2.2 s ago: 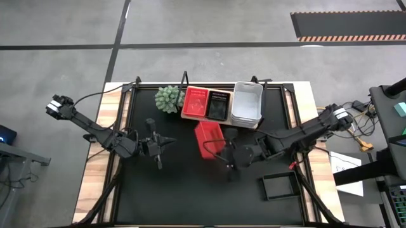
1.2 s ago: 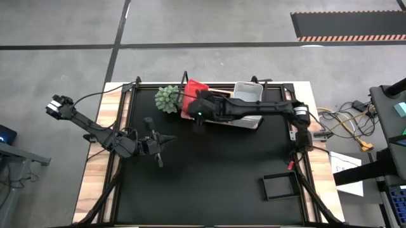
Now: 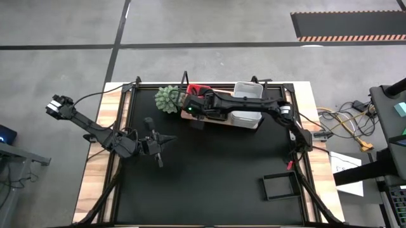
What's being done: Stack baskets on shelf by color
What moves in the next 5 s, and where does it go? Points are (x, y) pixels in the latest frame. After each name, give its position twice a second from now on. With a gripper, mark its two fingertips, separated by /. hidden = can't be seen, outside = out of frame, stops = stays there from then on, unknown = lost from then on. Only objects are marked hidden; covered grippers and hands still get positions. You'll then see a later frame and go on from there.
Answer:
black plastic basket: (281, 186) (281, 186) (281, 186) (281, 186) (281, 186) (281, 186) (281, 186) (281, 186) (281, 186) (268, 178) (245, 163)
right gripper: (194, 110)/(202, 108) (197, 117)/(204, 110) (211, 134)/(214, 125) (226, 144)/(228, 135) (241, 155)/(242, 145) (262, 181)/(258, 172) (270, 191)/(261, 184) (268, 191)/(260, 184) (266, 189)/(261, 185) (256, 182)/(254, 180) (241, 172)/(241, 170)

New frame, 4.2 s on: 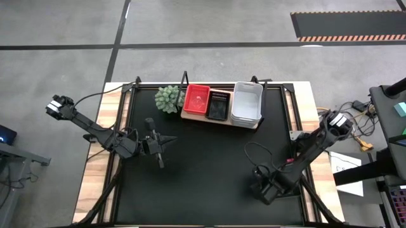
black plastic basket: (281, 186) (259, 172) (236, 157) (216, 141) (217, 115) (218, 96) (218, 101) (219, 103) stops
right gripper: (265, 188)/(262, 186) (250, 178)/(249, 176) (234, 168)/(235, 166) (220, 155)/(223, 153) (218, 128)/(221, 127) (216, 108)/(219, 107) (216, 113)/(219, 112) (216, 115)/(219, 114) (214, 114)/(221, 113) (212, 113)/(219, 112) (209, 112)/(212, 111)

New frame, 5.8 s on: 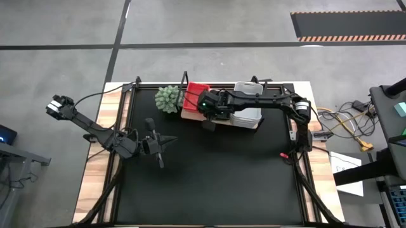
left gripper: (178, 137)/(178, 138) (178, 137)/(178, 138) (178, 137)/(178, 138) (178, 137)/(178, 138) (178, 137)/(178, 138) (178, 137)/(178, 138) (178, 136)/(178, 138) (186, 124)/(186, 125) (200, 103)/(200, 105) (204, 101)/(204, 103) (204, 101)/(204, 103)
right gripper: (206, 107)/(209, 106) (203, 105)/(205, 104) (200, 103)/(202, 103) (202, 105)/(204, 104) (203, 106)/(206, 106) (202, 106)/(205, 105) (208, 115)/(210, 114) (220, 132)/(220, 130) (232, 147)/(232, 146) stops

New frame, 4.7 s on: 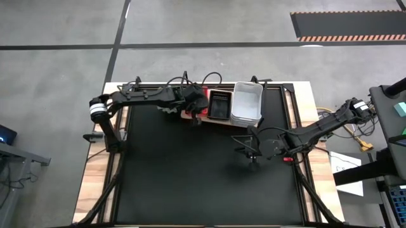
left gripper: (204, 101)/(204, 103) (204, 101)/(204, 103) (202, 102)/(202, 104) (200, 102)/(200, 104) (191, 124)/(191, 125) (173, 150)/(173, 152) (163, 142)/(163, 144) stops
right gripper: (234, 150)/(234, 149) (234, 150)/(234, 149) (234, 150)/(234, 149) (234, 150)/(234, 149) (237, 149)/(237, 147) (247, 142)/(247, 141) (259, 133)/(259, 132) (263, 129)/(263, 128) (262, 129)/(262, 128) stops

